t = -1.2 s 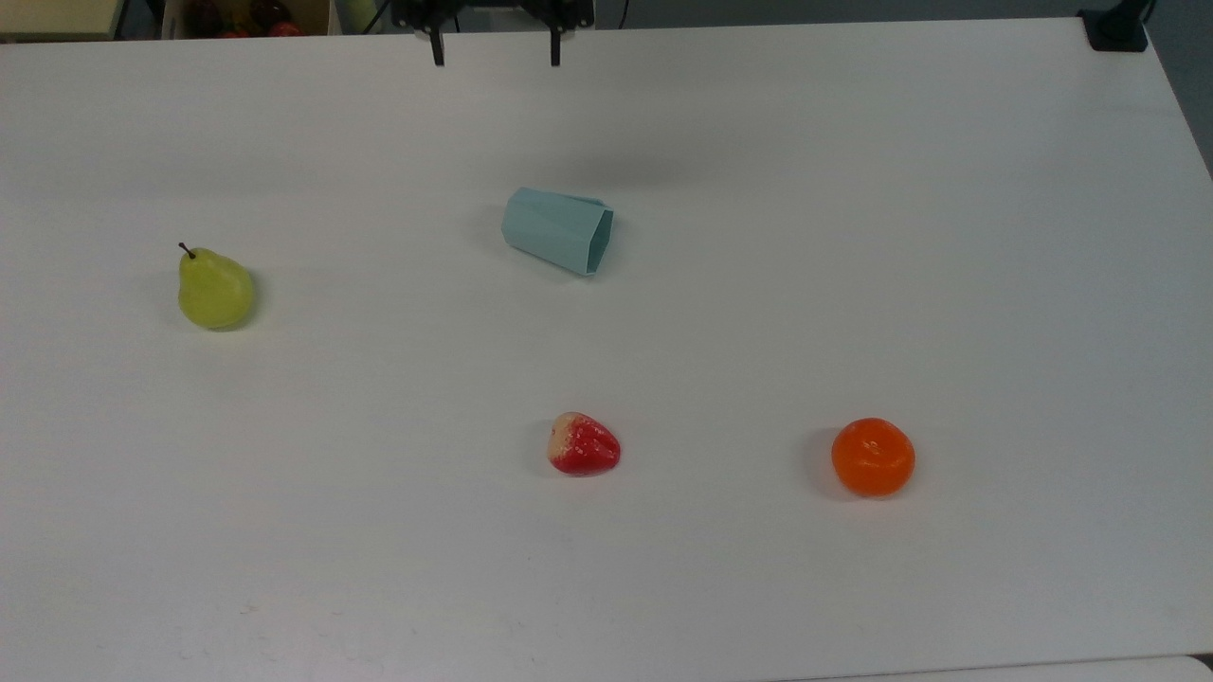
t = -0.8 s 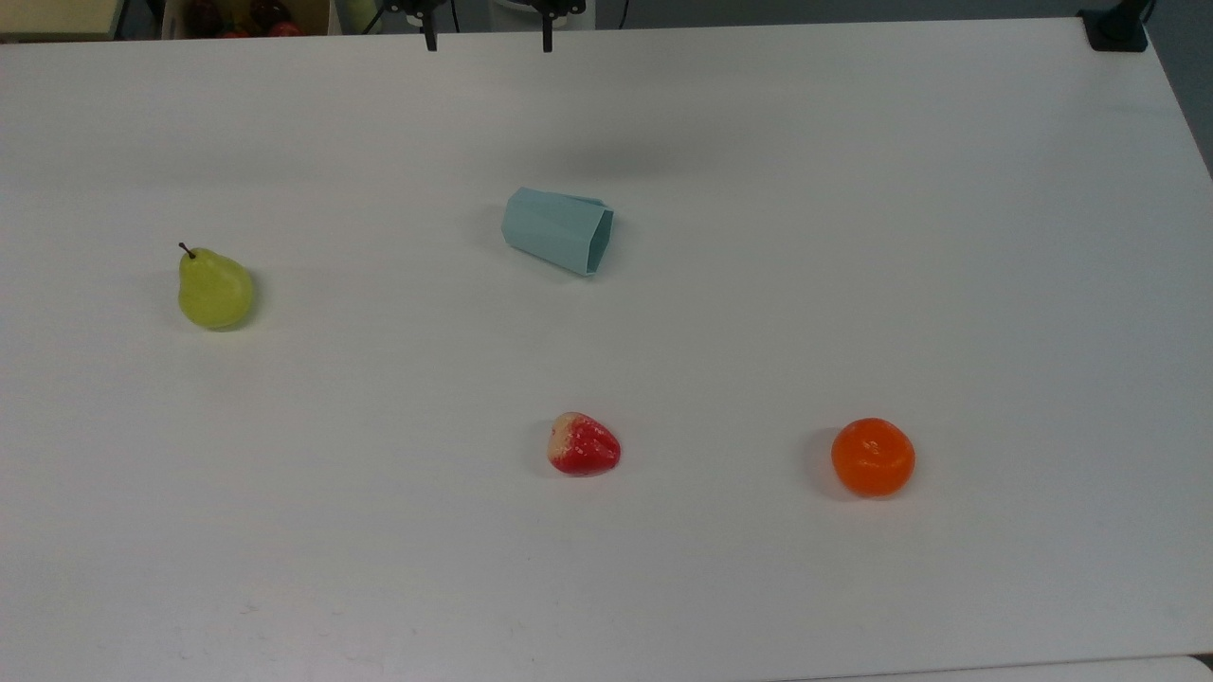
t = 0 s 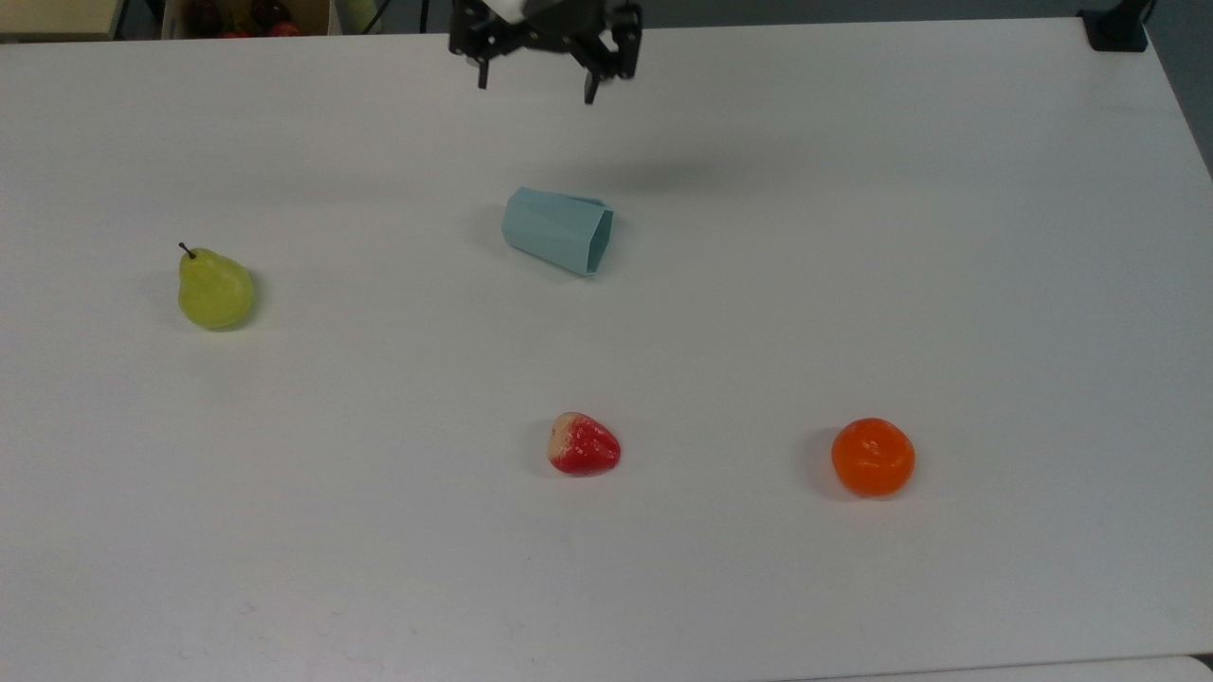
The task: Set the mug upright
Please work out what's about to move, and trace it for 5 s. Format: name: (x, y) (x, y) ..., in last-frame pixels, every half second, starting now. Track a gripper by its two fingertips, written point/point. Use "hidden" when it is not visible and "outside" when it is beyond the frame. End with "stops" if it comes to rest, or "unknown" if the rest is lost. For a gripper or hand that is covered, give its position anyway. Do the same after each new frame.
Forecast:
teal hexagonal mug: (557, 231) (557, 231) (557, 231) (557, 231) (553, 228) (555, 221) (575, 223) (611, 261) (618, 284) stops
gripper: (487, 85)/(583, 99) (530, 141)/(607, 174) (551, 187)/(615, 230) (528, 190)/(584, 233) (525, 207)/(556, 231) (523, 192)/(528, 195) (538, 215)/(544, 217) (570, 267)/(577, 265) (579, 303)/(588, 301) (547, 278)/(608, 267) (471, 153)/(568, 153)

